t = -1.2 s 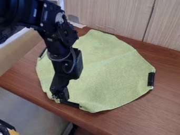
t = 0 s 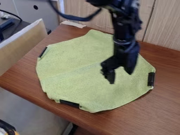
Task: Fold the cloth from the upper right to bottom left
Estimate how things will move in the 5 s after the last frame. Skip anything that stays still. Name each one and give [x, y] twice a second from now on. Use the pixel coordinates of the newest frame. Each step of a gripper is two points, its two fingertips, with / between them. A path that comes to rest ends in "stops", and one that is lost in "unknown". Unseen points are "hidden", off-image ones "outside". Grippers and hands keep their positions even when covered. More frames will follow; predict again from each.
green cloth: [94, 72] [94, 72] [94, 72] [95, 72] [94, 72] [87, 71] [79, 69] [73, 69] [71, 70] [68, 72] [67, 72]
black robot gripper: [112, 84]/[130, 74] [143, 85]/[161, 79] [152, 86]/[162, 85] [152, 86]/[158, 85] [146, 85]/[150, 85] [118, 75]/[122, 73] [90, 64]/[94, 62] [65, 58]/[69, 55] [55, 70]/[59, 67] [44, 81]/[48, 78] [42, 84]/[52, 77]

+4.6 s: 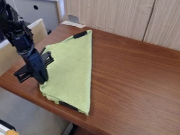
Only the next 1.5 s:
black robot gripper: [42, 84]/[46, 81] [42, 84]/[54, 76] [42, 80]/[60, 70] [41, 66]/[63, 57]

